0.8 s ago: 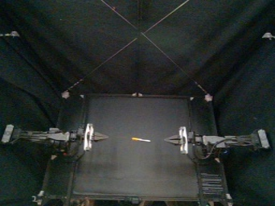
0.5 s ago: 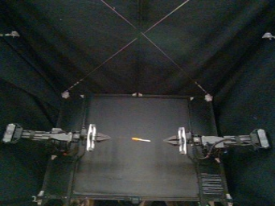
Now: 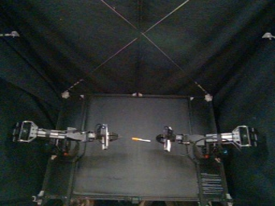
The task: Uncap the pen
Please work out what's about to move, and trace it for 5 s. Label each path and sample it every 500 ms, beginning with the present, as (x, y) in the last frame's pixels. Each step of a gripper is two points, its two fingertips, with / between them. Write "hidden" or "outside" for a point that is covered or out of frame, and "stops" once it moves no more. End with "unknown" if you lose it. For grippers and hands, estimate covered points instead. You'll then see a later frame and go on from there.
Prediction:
orange pen cap: (136, 139) (136, 138) (136, 138) (135, 137) (130, 138) (128, 138) (128, 138) (126, 138) (123, 138) (121, 137) (121, 137)
white pen body: (143, 140) (143, 140) (143, 139) (142, 139) (138, 139) (136, 139) (136, 139) (137, 139) (140, 139) (145, 139) (146, 139)
robot's left gripper: (122, 136)/(122, 138) (129, 132)/(129, 143) (130, 132)/(130, 142) (130, 132)/(130, 143) (129, 132)/(129, 142) (129, 133)/(129, 143) (130, 134)/(129, 142) (130, 135)/(129, 140) (125, 136)/(125, 141) (122, 135)/(122, 140) (122, 135)/(122, 140)
robot's right gripper: (156, 142)/(156, 142) (149, 146)/(151, 138) (149, 146)/(150, 139) (148, 144)/(148, 140) (144, 144)/(144, 139) (143, 145)/(144, 141) (143, 145)/(143, 141) (143, 144)/(144, 140) (148, 144)/(149, 140) (153, 144)/(153, 140) (153, 144)/(153, 140)

